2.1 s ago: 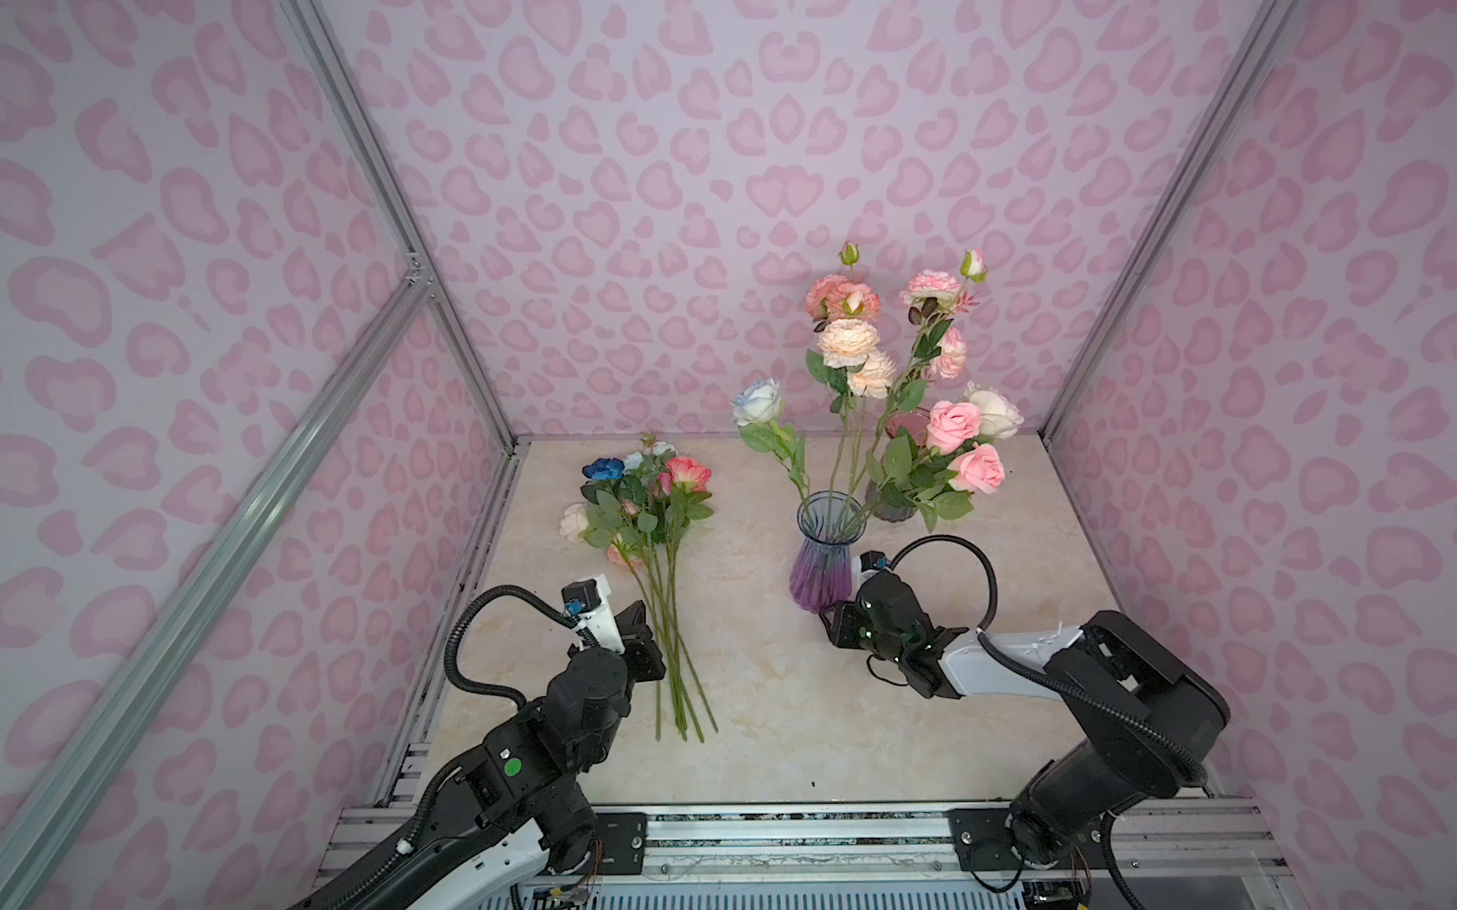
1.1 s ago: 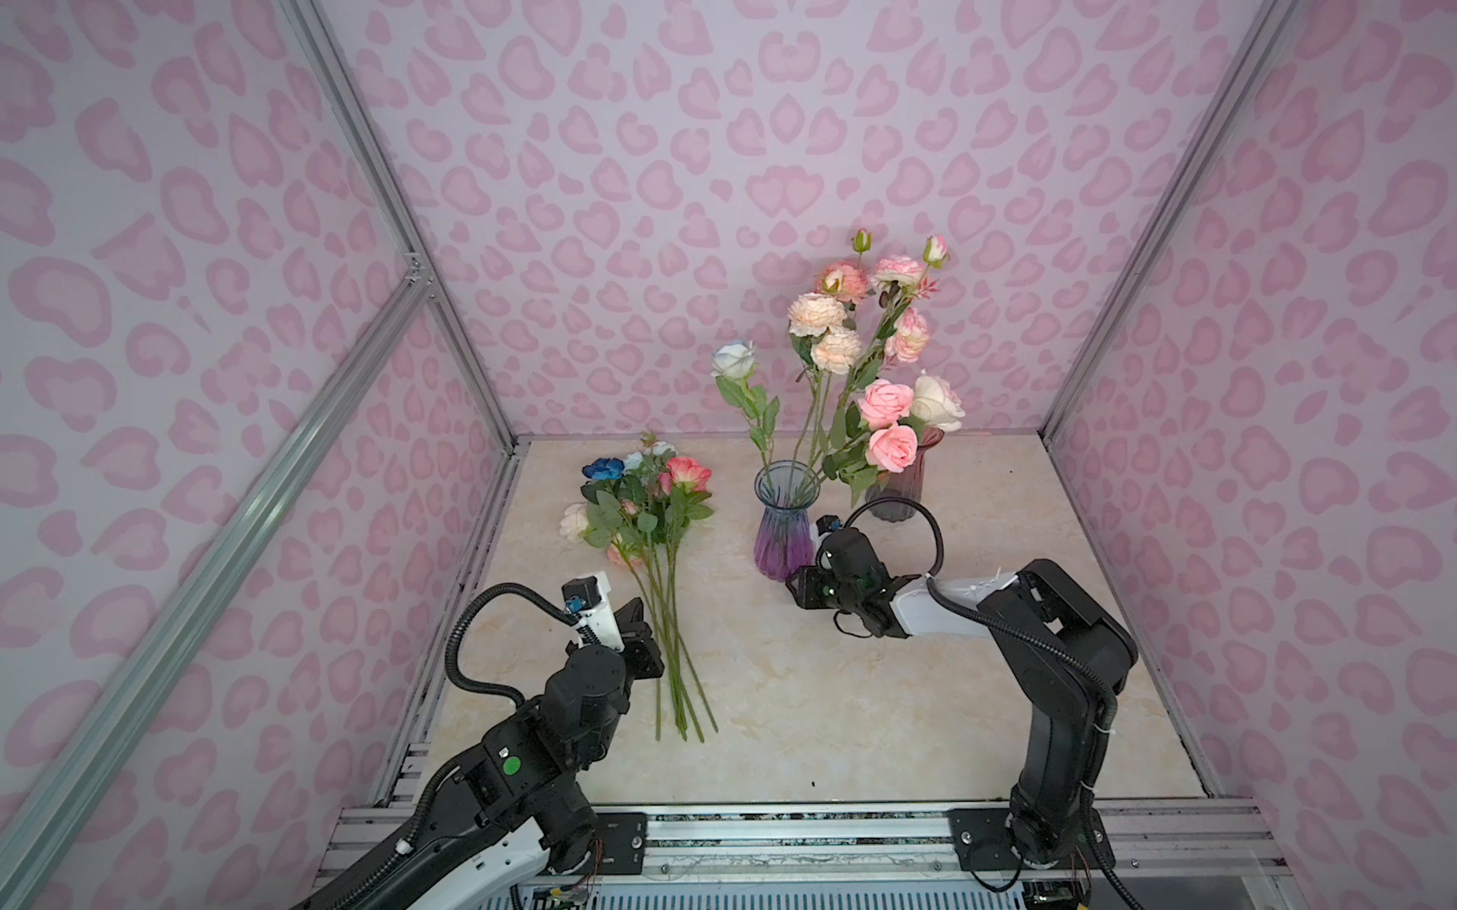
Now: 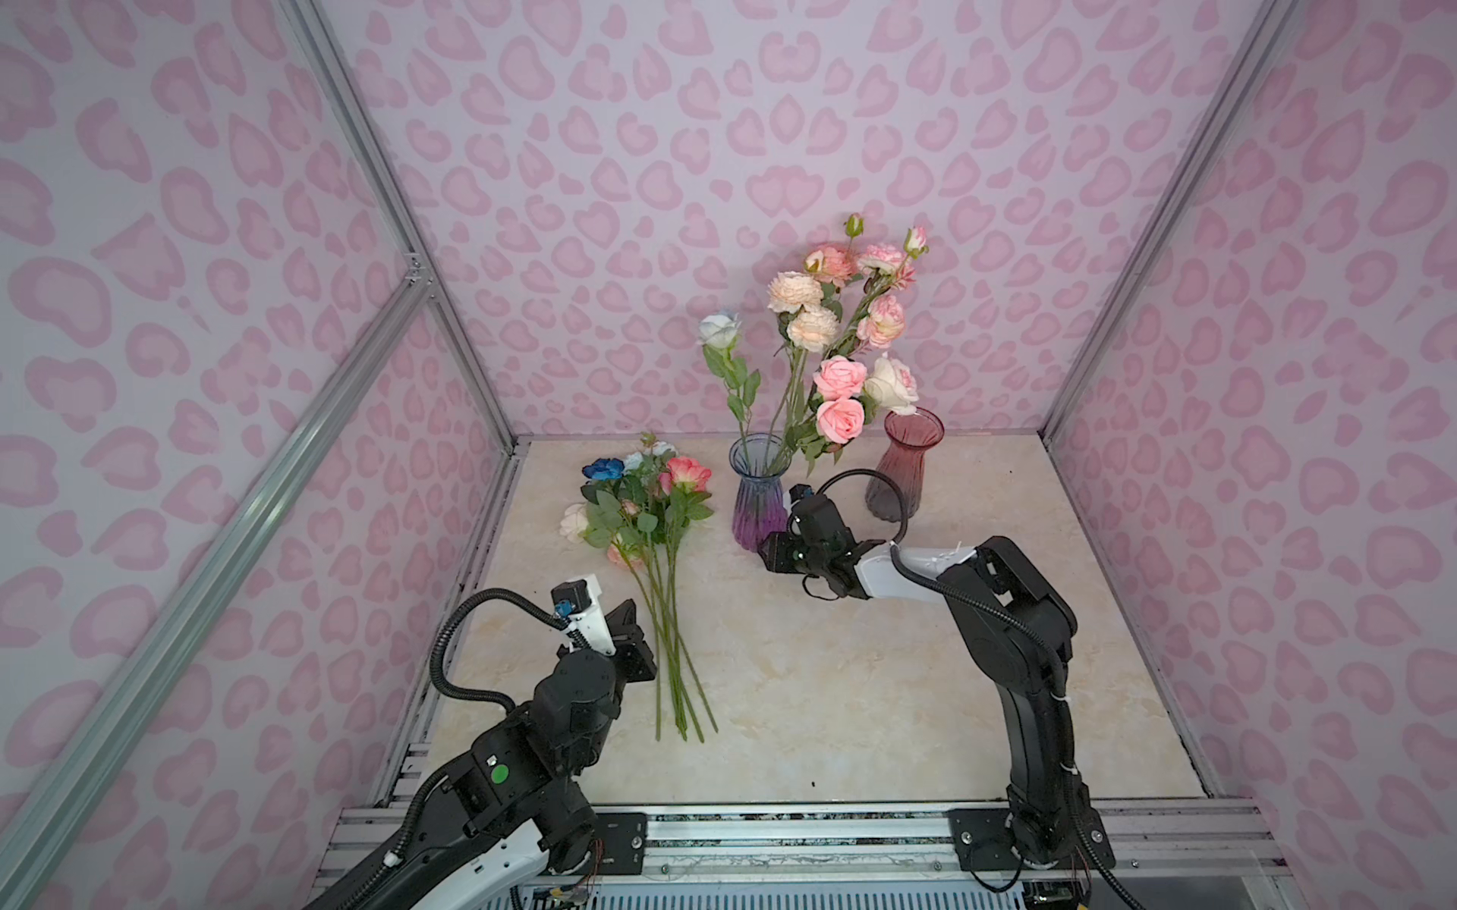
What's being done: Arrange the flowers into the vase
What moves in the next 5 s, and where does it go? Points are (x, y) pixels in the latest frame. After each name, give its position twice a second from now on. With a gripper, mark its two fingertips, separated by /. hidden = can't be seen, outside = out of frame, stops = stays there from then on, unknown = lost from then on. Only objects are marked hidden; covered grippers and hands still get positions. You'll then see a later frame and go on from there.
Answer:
robot's left gripper: (631, 602)/(633, 602) (628, 598)/(630, 597) (625, 600)/(627, 600) (624, 601)/(626, 601) (598, 601)/(660, 591) (594, 619)/(654, 605) (593, 623)/(655, 609) (586, 622)/(648, 606) stops
robot's right gripper: (758, 547)/(778, 548) (749, 537)/(770, 538) (752, 544)/(772, 545) (808, 533)/(830, 534) (932, 480)/(976, 489) (942, 416)/(978, 429) (925, 422)/(949, 433) (919, 430)/(933, 436) (922, 437)/(929, 440) (927, 444)/(933, 447) (925, 456)/(929, 458)

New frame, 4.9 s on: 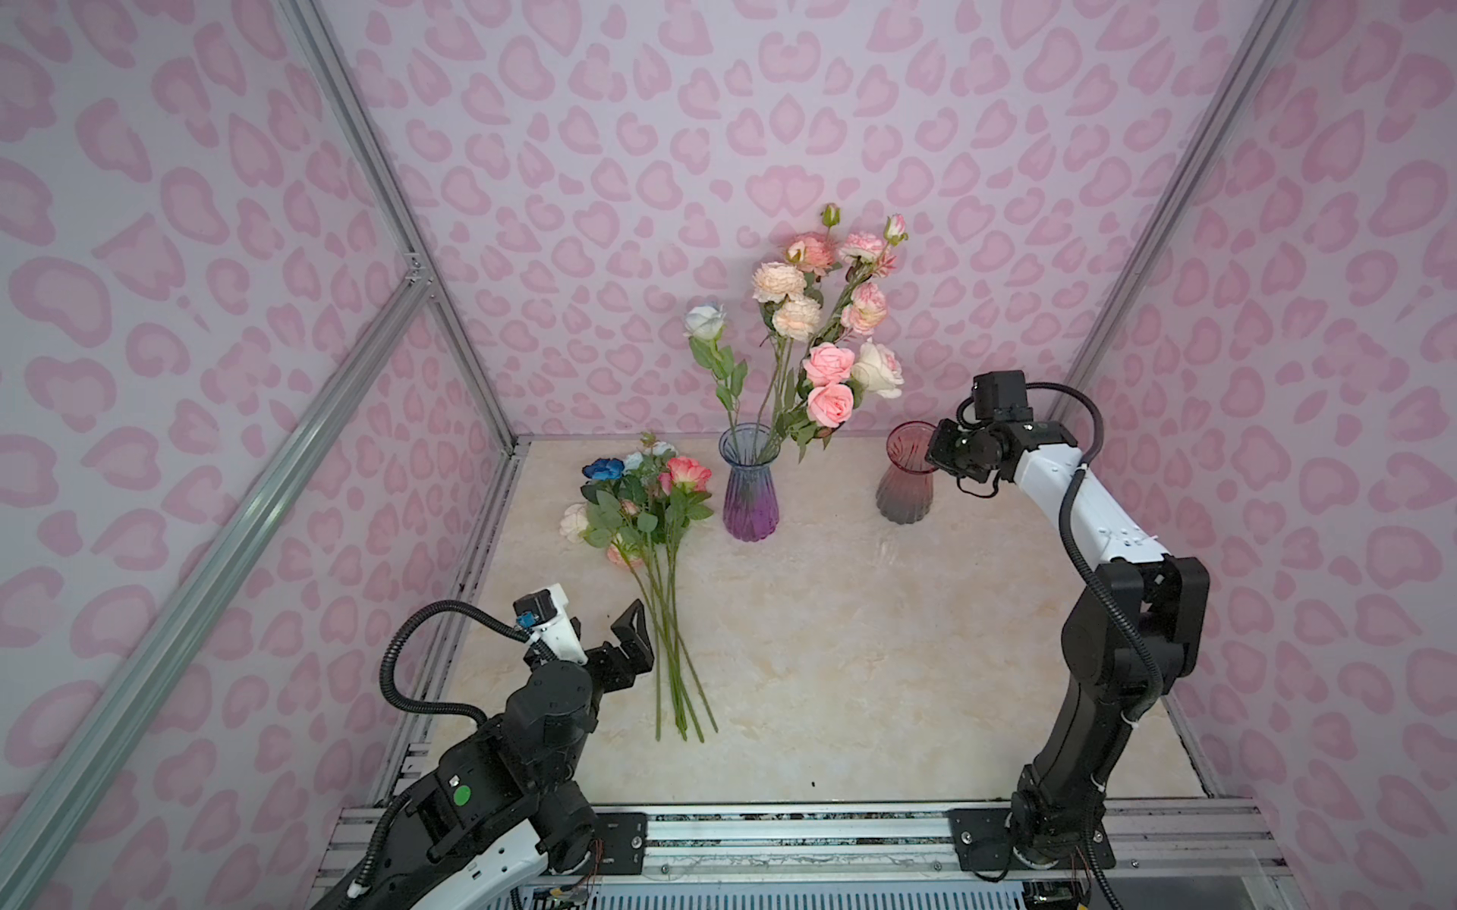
red glass vase: (911, 471) (896, 503) (884, 546) (859, 595) (845, 603) stops
robot's left gripper: (580, 619)/(640, 603) (580, 614)/(641, 599) (590, 607)/(652, 596) (599, 604)/(661, 594) (597, 602)/(659, 592) (608, 590)/(666, 580) (644, 554)/(672, 548) (663, 560)/(686, 561) stops
robot's right gripper: (927, 451)/(933, 454) (921, 468)/(926, 470) (908, 528)/(913, 530) (880, 572)/(885, 573) (856, 573)/(872, 577) (872, 547)/(898, 553) (918, 556)/(941, 560) (932, 559)/(964, 564) stops

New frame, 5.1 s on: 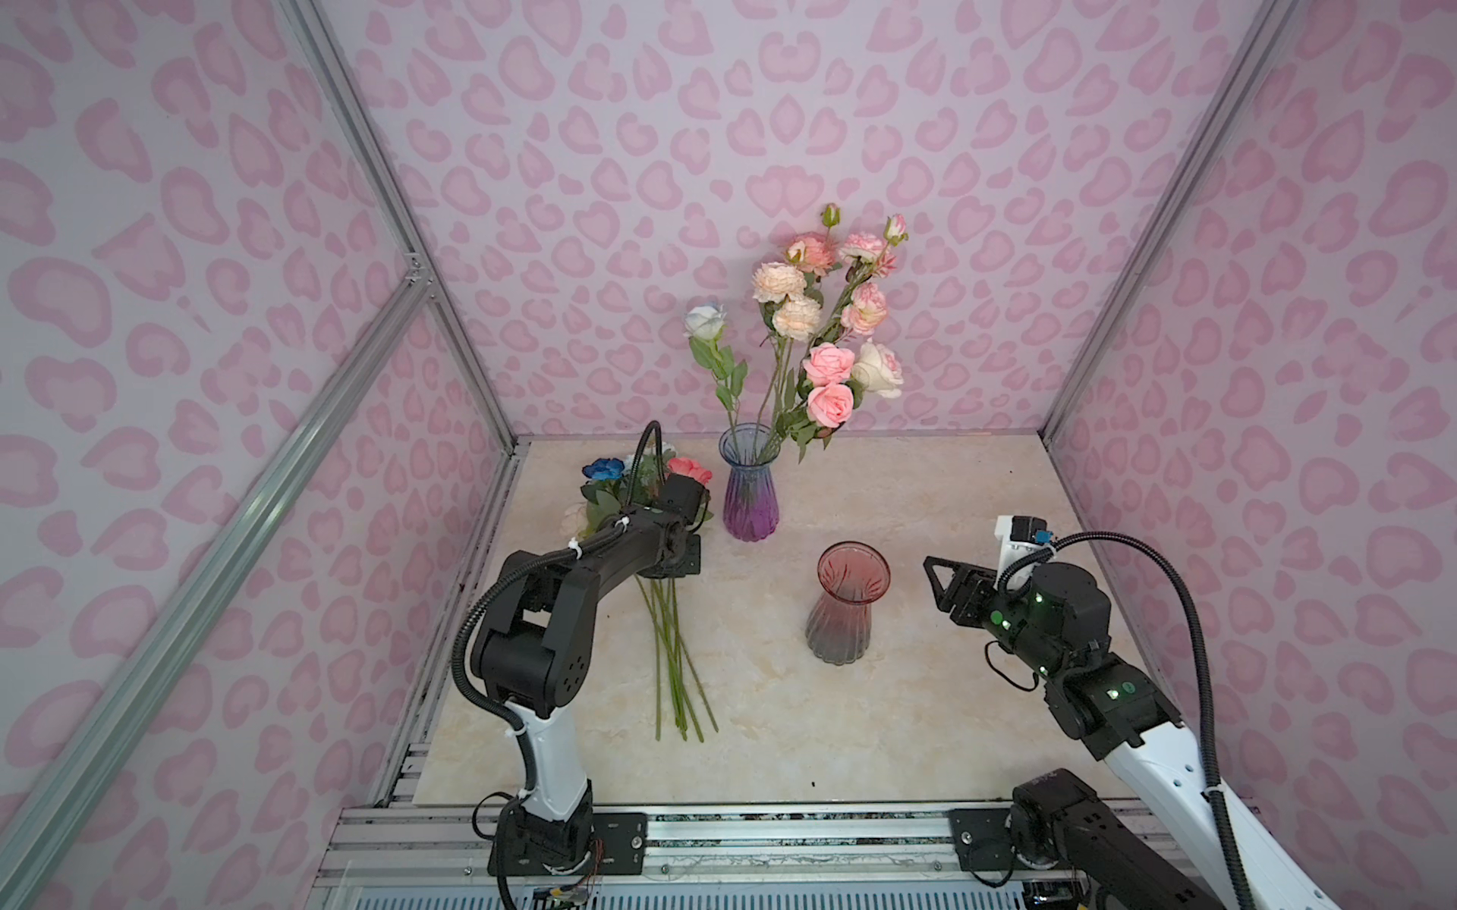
coral rose: (672, 573) (672, 565) (675, 557) (677, 592) (673, 594) (669, 594) (674, 571) (681, 475) (701, 482) (720, 483) (755, 474)
robot's left gripper: (669, 564)/(675, 564) (670, 556)/(673, 556) (665, 533)/(669, 533) (654, 581)/(670, 579) (666, 582)/(683, 581) (665, 580)/(672, 580) (671, 551)/(674, 551) (682, 497)/(685, 497) (700, 518)/(703, 520) (704, 528)/(707, 530) (652, 526)/(696, 560)
robot's right gripper: (926, 561)/(956, 566) (925, 561)/(954, 567) (923, 560)/(951, 566) (922, 558)/(950, 563) (921, 559)/(949, 565) (920, 560)/(949, 566) (922, 555)/(950, 560) (843, 547)/(869, 528) (678, 613)/(706, 574) (677, 595)/(681, 590) (694, 573)/(696, 571)

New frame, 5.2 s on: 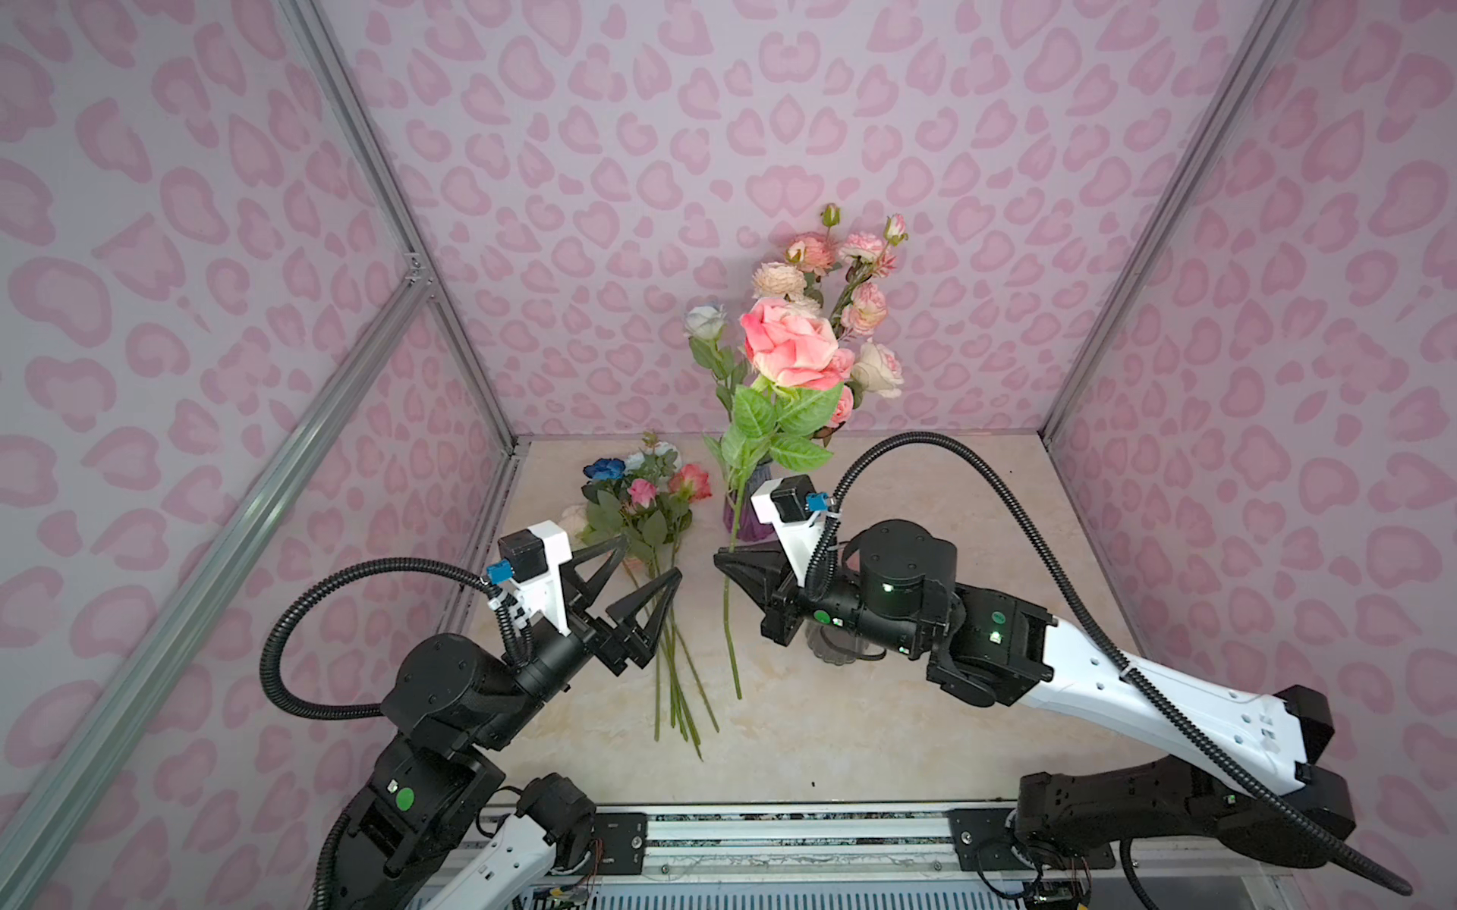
coral rose: (767, 471) (915, 431) (923, 449) (931, 467) (914, 484) stops
robot's left gripper: (629, 538)/(679, 569) (641, 550)/(692, 571) (657, 551)/(706, 568) (660, 561)/(708, 577) (663, 564)/(710, 579) (663, 565)/(710, 580) (664, 560)/(712, 575) (639, 554)/(659, 548) (656, 580)/(668, 577) (636, 581)/(655, 576) (634, 590)/(641, 587)
robot's right gripper: (718, 558)/(720, 556) (883, 487)/(885, 486) (925, 458)/(927, 458) (870, 515)/(872, 514) (856, 538)/(858, 538) (851, 547)/(870, 545) (875, 551)/(902, 548) (916, 564)/(940, 561) stops

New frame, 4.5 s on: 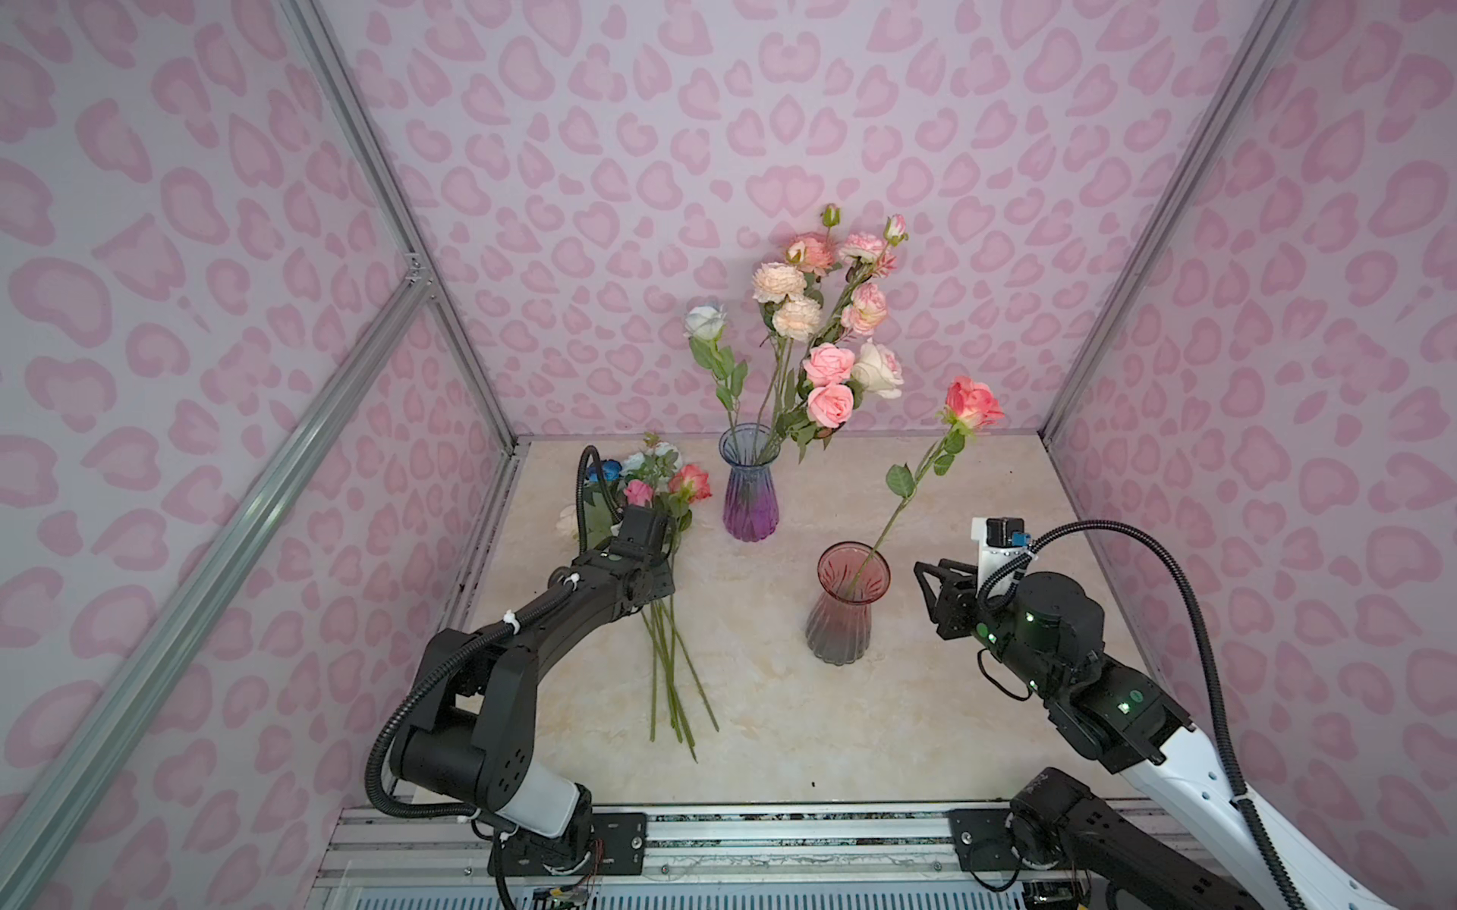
white rose: (628, 598) (633, 605) (665, 526) (698, 448) (753, 409) (843, 429) (888, 473) (899, 487) stops
robot's left gripper: (633, 583)/(652, 578) (635, 589)/(640, 587) (608, 545)/(611, 543) (672, 488)/(676, 489) (801, 441)/(805, 443) (873, 438)/(877, 440) (881, 500)/(891, 507) (859, 512)/(876, 524) (667, 542)/(696, 542) (656, 578)/(670, 574) (659, 575)/(667, 573)

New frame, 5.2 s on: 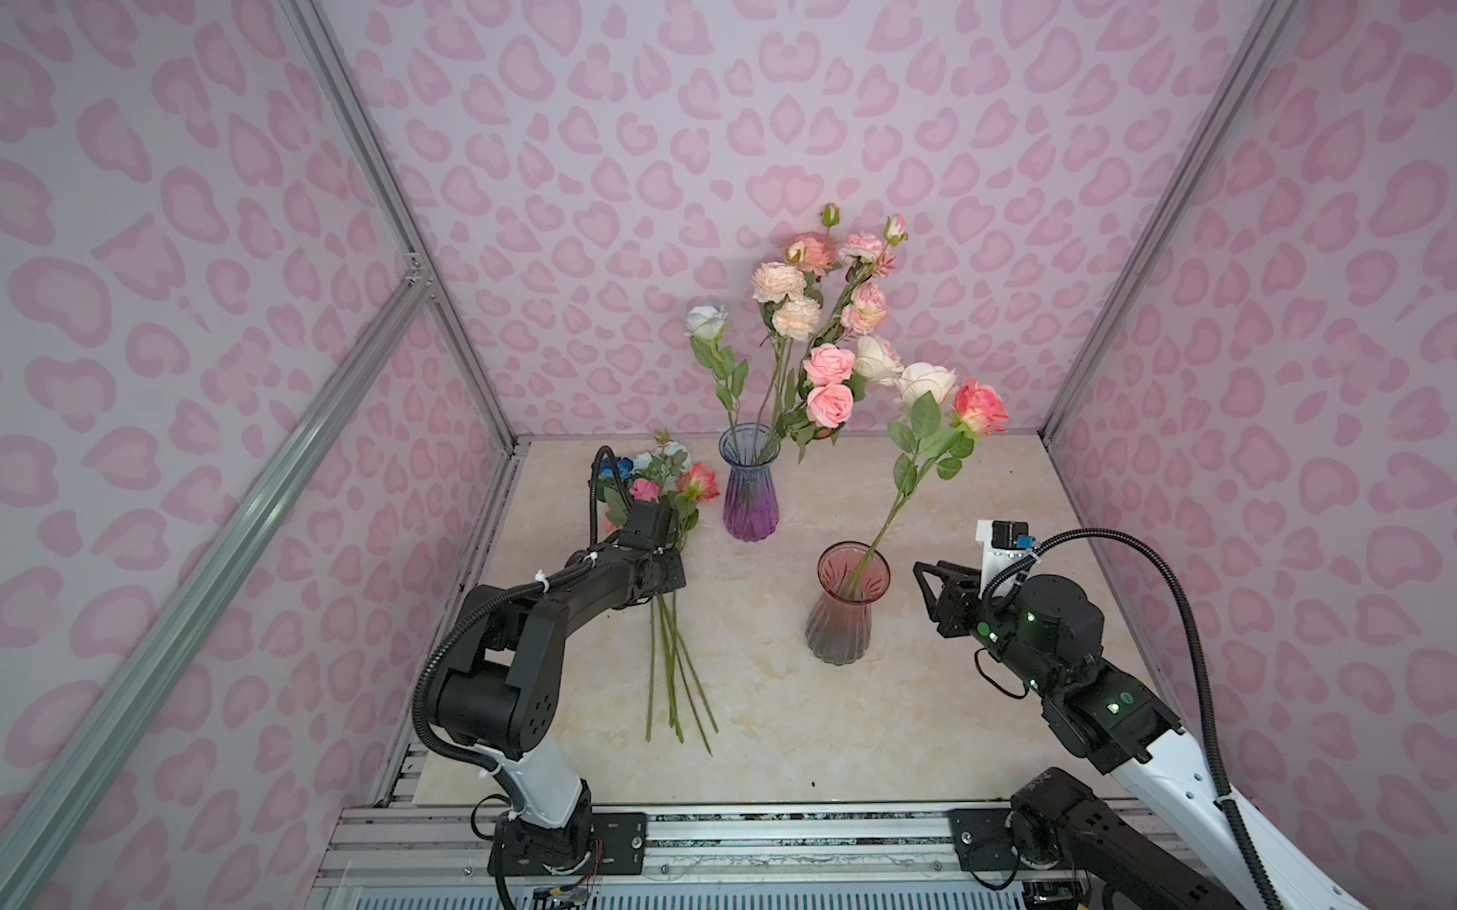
bright pink rose: (667, 594) (667, 576) (685, 512) (776, 423) (857, 423) (910, 446) (860, 472) (843, 500) (833, 500) stops
robot's left gripper: (657, 576)/(667, 574) (660, 555)/(663, 554) (689, 510)/(693, 511) (768, 446)/(771, 449) (899, 421)/(902, 424) (906, 459)/(909, 462) (859, 472)/(863, 473) (834, 492)/(857, 502) (774, 522)/(824, 543) (615, 547)/(662, 537) (630, 567)/(653, 557)

